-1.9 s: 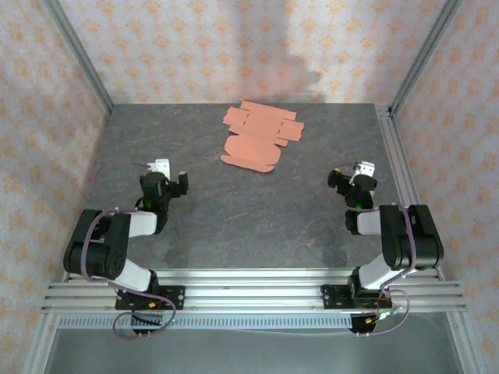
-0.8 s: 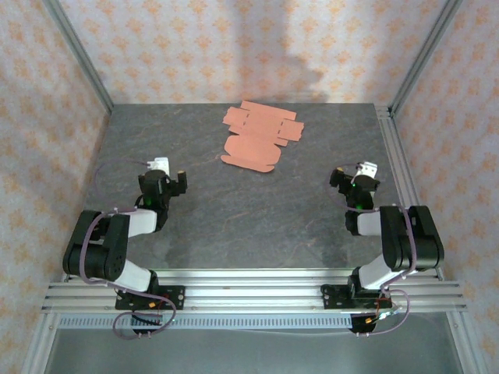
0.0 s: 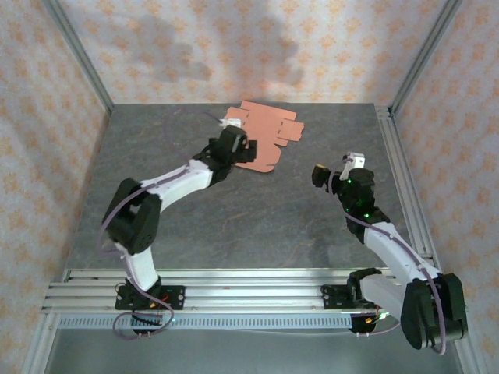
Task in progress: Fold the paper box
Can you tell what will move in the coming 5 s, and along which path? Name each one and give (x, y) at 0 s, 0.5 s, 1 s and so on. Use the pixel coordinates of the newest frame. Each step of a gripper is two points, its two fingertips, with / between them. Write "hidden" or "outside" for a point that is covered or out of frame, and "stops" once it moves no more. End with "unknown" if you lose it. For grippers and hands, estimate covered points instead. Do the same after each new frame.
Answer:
pink paper box: (259, 136) (259, 136) (251, 151) (235, 176) (232, 182) (231, 189) (230, 199) (230, 199) (232, 196) (232, 195) (243, 189)
robot's left gripper: (221, 141)/(248, 143) (251, 159)/(270, 159) (240, 176)/(260, 176) (209, 207)/(232, 207) (228, 179)/(247, 176) (232, 195)/(250, 196) (219, 189)/(240, 190) (199, 211)/(211, 206) (199, 209)/(210, 205) (200, 207)/(211, 204) (198, 204)/(215, 197)
robot's right gripper: (320, 166)/(346, 169) (314, 174)/(340, 175) (313, 172)/(338, 175) (308, 167)/(333, 171) (306, 168)/(331, 171) (303, 170)/(326, 174) (290, 171)/(312, 173) (265, 168)/(285, 168) (258, 175)/(266, 176) (259, 175)/(259, 175) (274, 172)/(274, 172)

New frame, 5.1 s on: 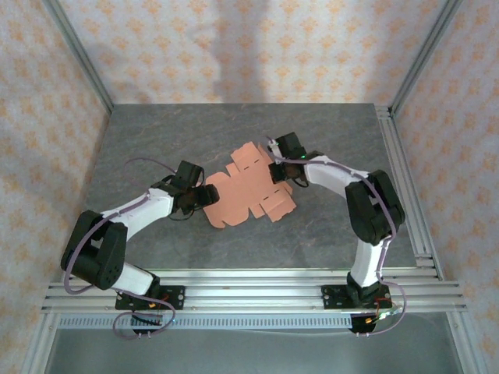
robot's left gripper: (196, 204)/(214, 197) (193, 204)/(211, 197) (187, 205)/(205, 197) (187, 206)/(206, 198) (188, 207)/(207, 198) stops
robot's right gripper: (276, 171)/(276, 171) (274, 177)/(274, 177) (275, 173)/(275, 173) (272, 177)/(272, 177) (275, 170)/(276, 169) (273, 176)/(274, 176) (267, 173)/(282, 167) (269, 182)/(279, 179) (276, 179)/(278, 178) stops

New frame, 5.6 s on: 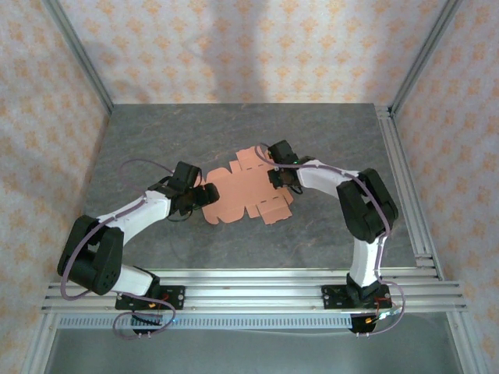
pink paper box: (246, 188) (245, 187) (245, 186) (244, 185) (247, 187) (250, 189) (254, 191) stops
robot's left gripper: (194, 204)/(214, 195) (194, 203)/(214, 194) (197, 200)/(217, 191) (213, 170)/(233, 161) (219, 141)/(243, 139) (243, 136)/(265, 135) (260, 136)/(274, 135) (263, 150)/(274, 150) (266, 155)/(274, 153) (272, 156)/(274, 155) (272, 155)/(275, 153)
robot's right gripper: (277, 178)/(282, 177) (284, 173)/(284, 173) (289, 175)/(289, 175) (279, 174)/(279, 174) (280, 175)/(280, 175) (283, 171)/(283, 171) (284, 173)/(284, 173) (285, 173)/(285, 173) (285, 170)/(285, 170) stops

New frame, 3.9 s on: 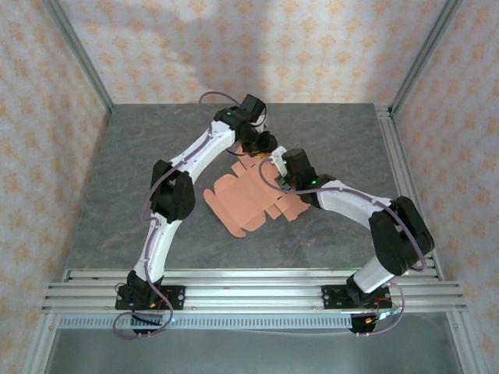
robot's left gripper: (266, 153)/(274, 152) (271, 156)/(274, 155) (272, 155)/(275, 154) (257, 152)/(275, 146) (221, 157)/(241, 149) (228, 164)/(247, 158) (239, 160)/(256, 153) (246, 165)/(263, 159) (249, 172)/(261, 168) (250, 180)/(263, 176) (221, 159)/(234, 153)

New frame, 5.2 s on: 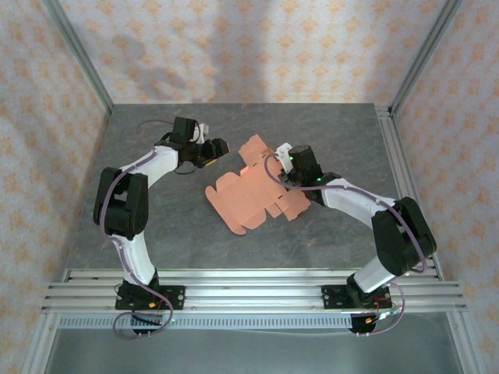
pink paper box: (256, 189) (254, 191) (251, 194) (251, 196) (250, 198) (250, 200) (256, 193) (257, 188) (257, 184) stops
robot's left gripper: (215, 158)/(228, 151) (211, 163)/(223, 155) (205, 168)/(218, 160) (203, 167)/(216, 158) (203, 167)/(216, 158) (203, 167)/(216, 158) (201, 166)/(215, 157) (194, 167)/(207, 156) (189, 163)/(203, 152) (195, 148)/(208, 140) (212, 157)/(223, 152)
robot's right gripper: (286, 168)/(286, 168) (287, 165)/(288, 165) (278, 168)/(278, 168) (274, 179)/(278, 177) (277, 186)/(283, 182) (281, 186)/(281, 186) (285, 177)/(286, 177) (278, 164)/(278, 164) (270, 161)/(270, 161) stops

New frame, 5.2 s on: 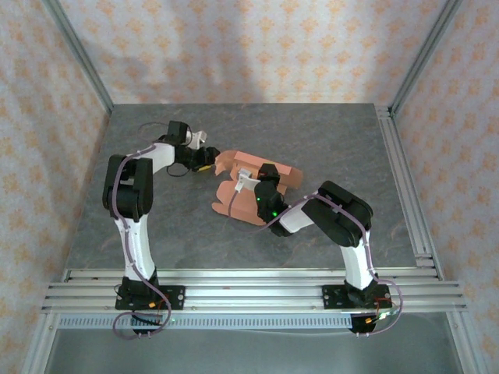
robot's left gripper: (211, 164)/(221, 160) (216, 166)/(226, 165) (216, 167)/(226, 168) (220, 174)/(228, 175) (223, 178)/(231, 180) (225, 173)/(233, 175) (211, 175)/(221, 176) (204, 153)/(210, 153) (220, 163)/(224, 163) (223, 170)/(229, 170) (224, 174)/(232, 175)

